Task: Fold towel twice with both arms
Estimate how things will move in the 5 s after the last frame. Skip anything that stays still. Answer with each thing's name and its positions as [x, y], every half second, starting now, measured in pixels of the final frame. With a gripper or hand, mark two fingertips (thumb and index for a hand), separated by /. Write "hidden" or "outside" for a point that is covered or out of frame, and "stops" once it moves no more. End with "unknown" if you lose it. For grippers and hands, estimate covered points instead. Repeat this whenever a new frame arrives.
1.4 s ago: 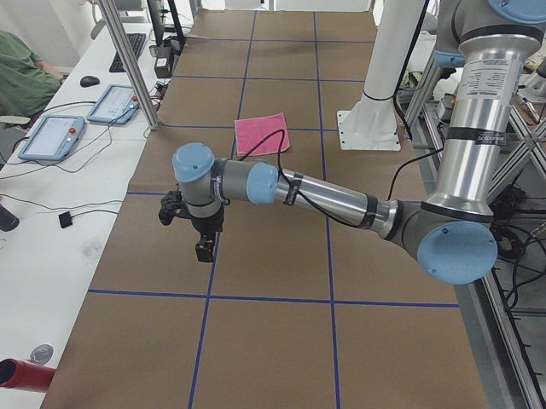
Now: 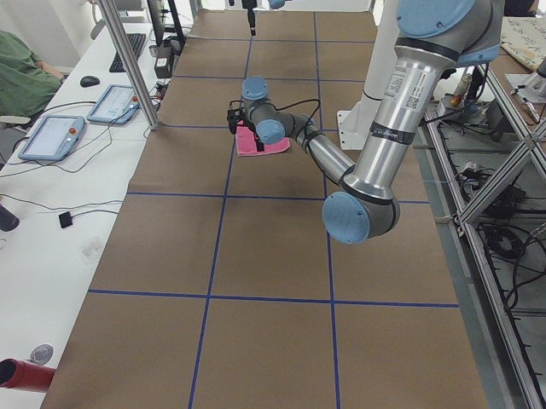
robot's left gripper: [262, 148]/[259, 129] [282, 145]/[276, 128] [287, 150]/[281, 134] [286, 152]/[281, 136] [286, 147]/[282, 137] [288, 146]/[284, 137] [287, 141]/[287, 141] stops
robot's right gripper: [256, 35]/[255, 32] [258, 50]/[257, 47] [257, 66]/[257, 62] [257, 70]/[257, 66] [257, 70]/[257, 66] [257, 71]/[257, 67] [260, 74]/[260, 70] [264, 92]/[265, 87] [271, 106]/[275, 101] [275, 112]/[278, 106] [276, 114]/[279, 109]

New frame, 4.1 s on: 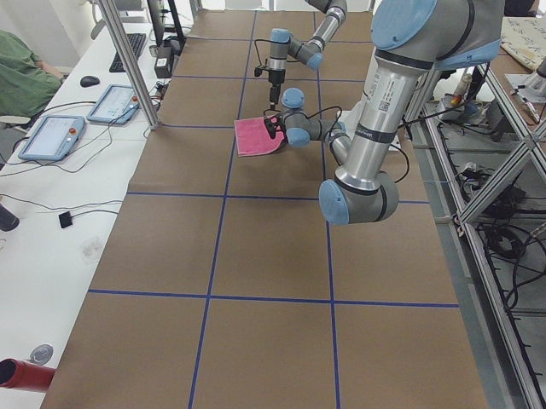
pink and gray towel: [262, 135] [262, 135] [262, 135] [262, 134] [262, 134] [261, 134] [256, 135] [254, 135] stops
robot's left gripper: [287, 139]/[287, 139] [287, 139]/[287, 138] [287, 139]/[287, 139] [287, 139]/[287, 139] [287, 138]/[287, 138] [287, 133]/[287, 133] [277, 131]/[277, 131] [268, 134]/[268, 133] [259, 138]/[259, 138] [255, 140]/[255, 140] [253, 144]/[253, 144]
robot's right gripper: [273, 108]/[276, 102] [275, 112]/[278, 107] [276, 114]/[279, 109] [277, 115]/[279, 112] [278, 113]/[278, 113] [278, 112]/[278, 112] [272, 108]/[272, 108] [262, 107]/[262, 107] [252, 107]/[252, 107] [247, 109]/[247, 109] [246, 110]/[246, 110]

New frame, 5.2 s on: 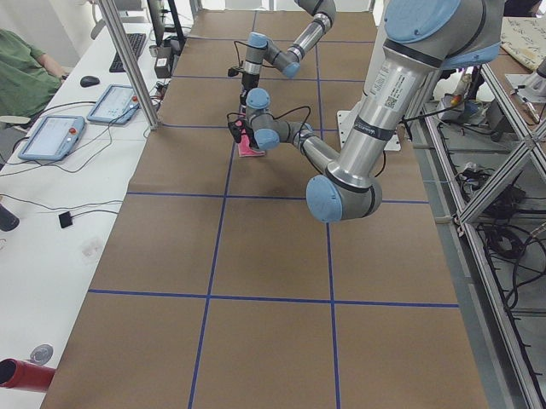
robot's left gripper: [253, 144]/[253, 143] [251, 142]/[251, 142] [251, 143]/[251, 142] [252, 148]/[245, 136] [251, 149]/[242, 133] [250, 146]/[240, 130] [247, 144]/[238, 128] [244, 139]/[235, 124] [241, 133]/[232, 118] [237, 132]/[228, 116] [226, 131]/[217, 115]
robot's right gripper: [245, 111]/[245, 111] [244, 112]/[244, 112] [244, 112]/[244, 112] [241, 112]/[246, 109] [240, 110]/[247, 106] [234, 103]/[241, 99] [230, 97]/[238, 94] [230, 95]/[237, 92] [229, 93]/[236, 89] [230, 92]/[236, 89] [238, 101]/[245, 98]

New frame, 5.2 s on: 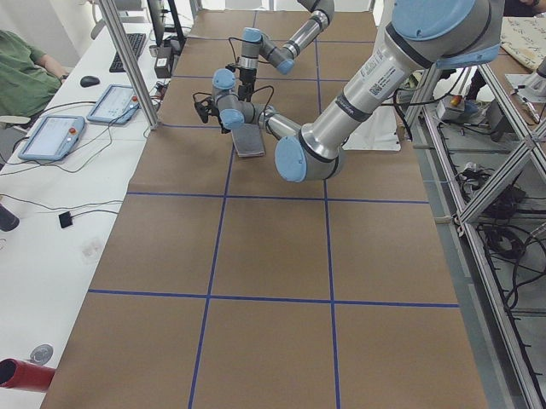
pink and gray towel: [247, 138] [247, 138] [247, 138] [247, 138] [247, 138] [253, 138] [263, 139] [269, 142] [273, 145] stops
robot's left gripper: [224, 130]/[215, 114] [223, 130]/[214, 114] [223, 132]/[214, 116] [223, 134]/[214, 117] [223, 134]/[214, 117] [222, 133]/[213, 117] [221, 135]/[212, 119] [221, 143]/[212, 126] [221, 144]/[213, 127] [217, 145]/[208, 128] [218, 153]/[209, 135]
robot's right gripper: [244, 109]/[250, 104] [250, 118]/[256, 111] [251, 118]/[255, 112] [251, 118]/[254, 114] [253, 117]/[253, 117] [256, 110]/[256, 110] [279, 115]/[279, 115] [292, 135]/[292, 135] [291, 139]/[292, 138] [288, 133]/[290, 129] [268, 108]/[271, 105]

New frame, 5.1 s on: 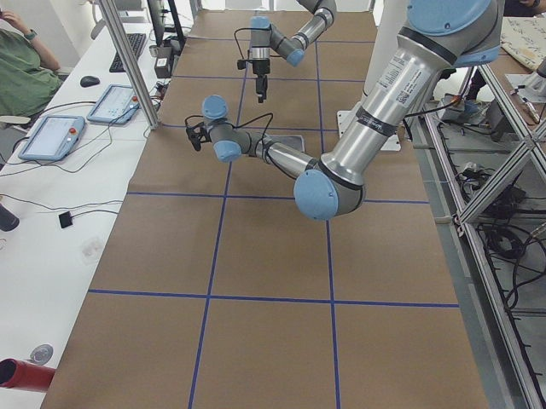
pink and gray towel: [276, 146] [276, 146] [276, 146] [276, 146] [275, 146] [275, 145] [275, 144] [269, 144] [261, 145] [256, 145] [254, 146]
human hand: [3, 20]/[0, 13] [3, 19]/[0, 13] [4, 18]/[0, 12] [4, 18]/[0, 12] [5, 17]/[0, 12] [7, 16]/[1, 11] [9, 15]/[2, 10] [10, 13]/[3, 7] [11, 10]/[4, 4] [12, 9]/[5, 2] [14, 10]/[9, 2]
robot's left gripper: [221, 154]/[212, 136] [250, 155]/[241, 137] [288, 149]/[278, 133] [303, 151]/[294, 135] [306, 153]/[297, 139] [304, 152]/[298, 143] [302, 145]/[301, 144] [296, 136]/[296, 136] [274, 130]/[274, 129] [257, 128]/[256, 128] [251, 133]/[251, 133]
robot's right gripper: [263, 104]/[267, 100] [246, 86]/[249, 82] [244, 84]/[247, 80] stops

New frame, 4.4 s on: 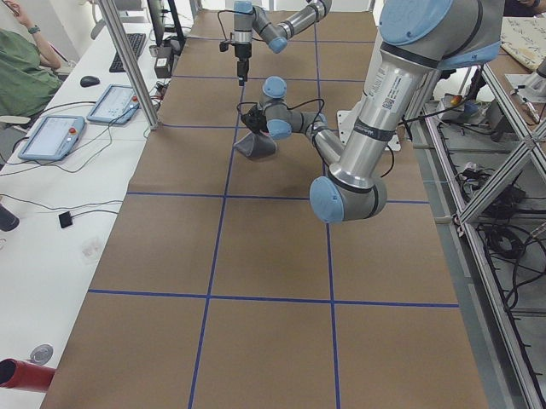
human hand: [11, 9]/[4, 2] [14, 9]/[8, 2] [16, 10]/[12, 3] [18, 11]/[15, 4] stops
robot's left gripper: [260, 128]/[260, 128] [252, 132]/[252, 132] [250, 132]/[250, 132] [247, 133]/[247, 133] [243, 136]/[243, 136] [242, 137]/[241, 137] [247, 142]/[234, 131] [245, 141]/[230, 128] [235, 146]/[220, 133] [229, 143]/[214, 130] [220, 139]/[204, 125]

